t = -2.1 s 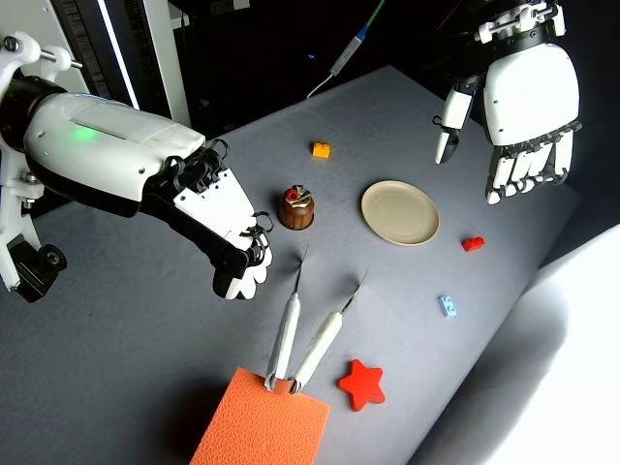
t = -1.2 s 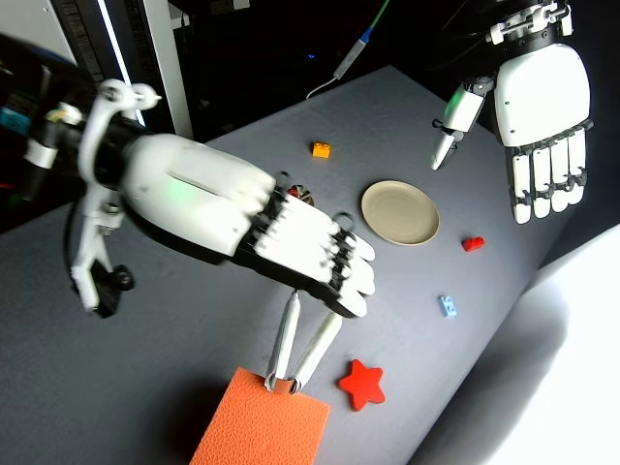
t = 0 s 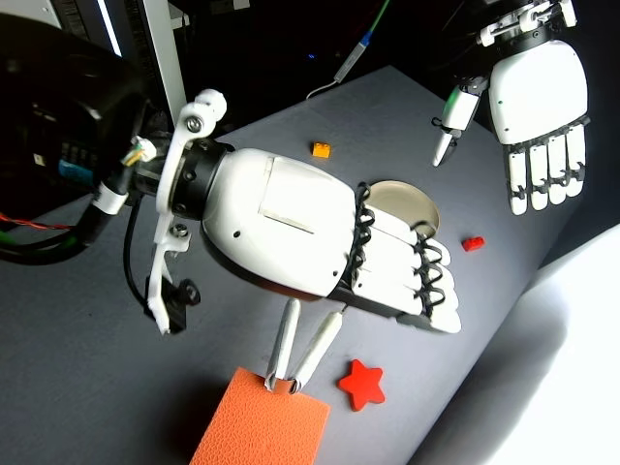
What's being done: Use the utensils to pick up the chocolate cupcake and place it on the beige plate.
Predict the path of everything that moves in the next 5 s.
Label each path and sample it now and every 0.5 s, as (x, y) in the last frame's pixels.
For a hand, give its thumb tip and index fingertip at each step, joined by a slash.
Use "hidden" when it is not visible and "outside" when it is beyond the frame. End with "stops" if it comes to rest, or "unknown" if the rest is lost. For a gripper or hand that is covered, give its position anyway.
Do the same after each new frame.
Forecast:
left robot hand: (349, 237)/(447, 258) (335, 245)/(427, 264) (325, 254)/(410, 275) (326, 261)/(410, 286) (340, 257)/(442, 279) (327, 256)/(406, 277) (324, 251)/(410, 272) (322, 260)/(403, 283) (322, 281)/(390, 306) (324, 299)/(382, 326) (331, 303)/(387, 332)
right robot hand: (436, 164)/(518, 212) (427, 163)/(505, 212) (420, 162)/(495, 212) (416, 162)/(492, 213) (413, 161)/(489, 213) stops

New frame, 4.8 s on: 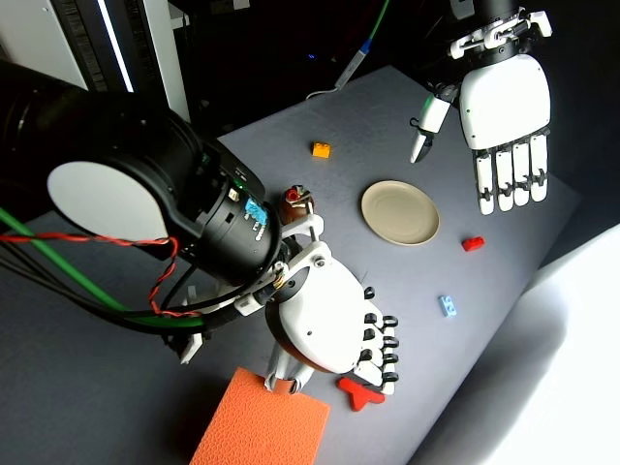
left robot hand: (331, 302)/(387, 331) (331, 303)/(387, 332) (331, 304)/(387, 333) (319, 307)/(377, 335) (314, 309)/(373, 336) (304, 312)/(366, 338) (300, 314)/(365, 340) (296, 314)/(357, 337) (292, 315)/(348, 335) (290, 315)/(342, 332) (289, 316)/(337, 330)

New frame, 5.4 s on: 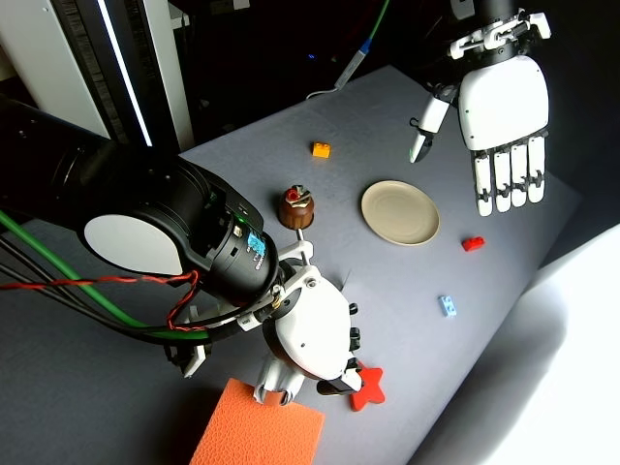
white-handled metal tongs: (298, 340) (298, 340) (298, 339) (300, 338) (304, 336) (306, 338) (305, 338) (303, 338) (296, 336) (297, 338) (296, 282)
left robot hand: (288, 316)/(332, 327) (287, 315)/(331, 327) (286, 315)/(330, 326) (288, 313)/(331, 323) (290, 311)/(333, 321) (292, 311)/(334, 320) (291, 311)/(334, 320) (290, 311)/(332, 321) (286, 309)/(325, 320) (288, 310)/(325, 321) (281, 257)/(322, 262)

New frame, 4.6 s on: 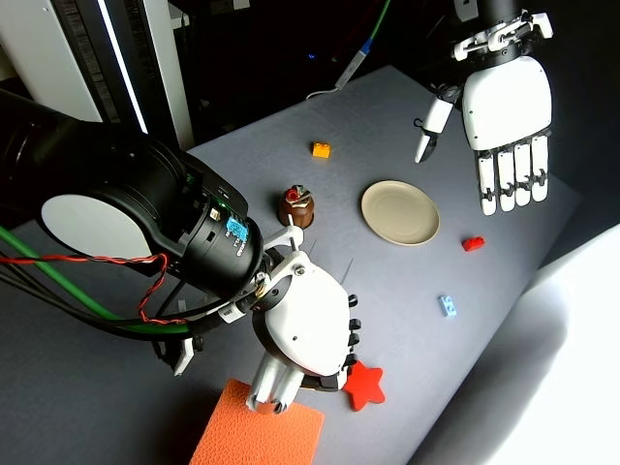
white-handled metal tongs: (297, 338) (296, 268) (299, 243) (295, 239) (293, 243) (293, 249) (293, 251) stops
left robot hand: (289, 310)/(325, 322) (279, 244)/(321, 247) (280, 223)/(325, 223) (275, 222)/(319, 224) (271, 226)/(315, 227) (271, 233)/(314, 234) (270, 235)/(314, 237) stops

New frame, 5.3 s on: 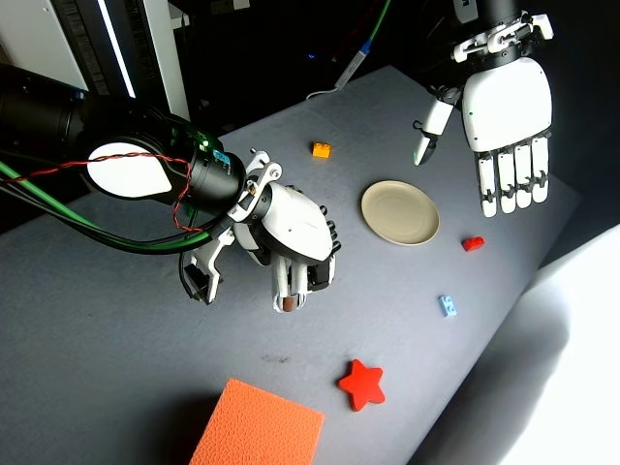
white-handled metal tongs: (292, 256) (292, 255) (293, 252) (298, 245) (332, 254) (380, 264) (408, 255) (414, 245) (412, 243) stops
chocolate cupcake: (294, 207) hidden hidden (303, 199) hidden hidden hidden hidden hidden hidden hidden
left robot hand: (272, 239)/(309, 238) (273, 239)/(310, 237) (274, 236)/(311, 235) (279, 228)/(317, 229) (313, 237)/(352, 238) (361, 247)/(401, 246) (389, 242)/(428, 235) (395, 235)/(433, 227) (393, 234)/(430, 226) (389, 234)/(426, 227) (388, 236)/(425, 228)

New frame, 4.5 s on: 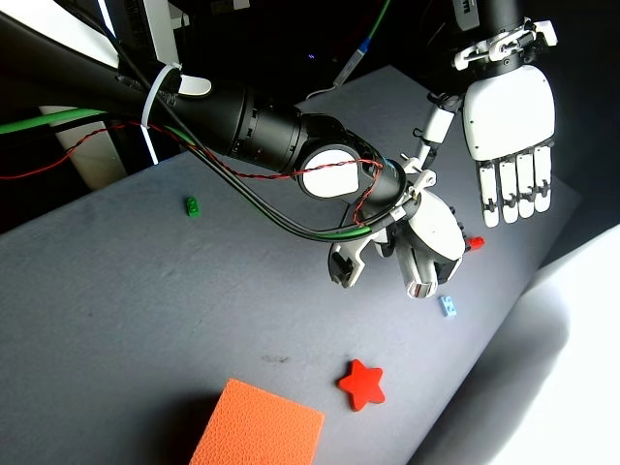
white-handled metal tongs: (409, 243) (408, 245) (407, 248) (406, 251) (405, 254) (406, 258) (407, 261) (407, 263) (407, 264) (407, 264) (403, 274)
left robot hand: (389, 234)/(426, 227) (388, 236)/(425, 228) (386, 238)/(423, 230) (385, 240)/(423, 232) (385, 243)/(422, 234) (384, 244)/(423, 236) (384, 246)/(423, 238) (383, 247)/(424, 239) (382, 248)/(425, 239) (382, 248)/(426, 239) (377, 254)/(426, 243)

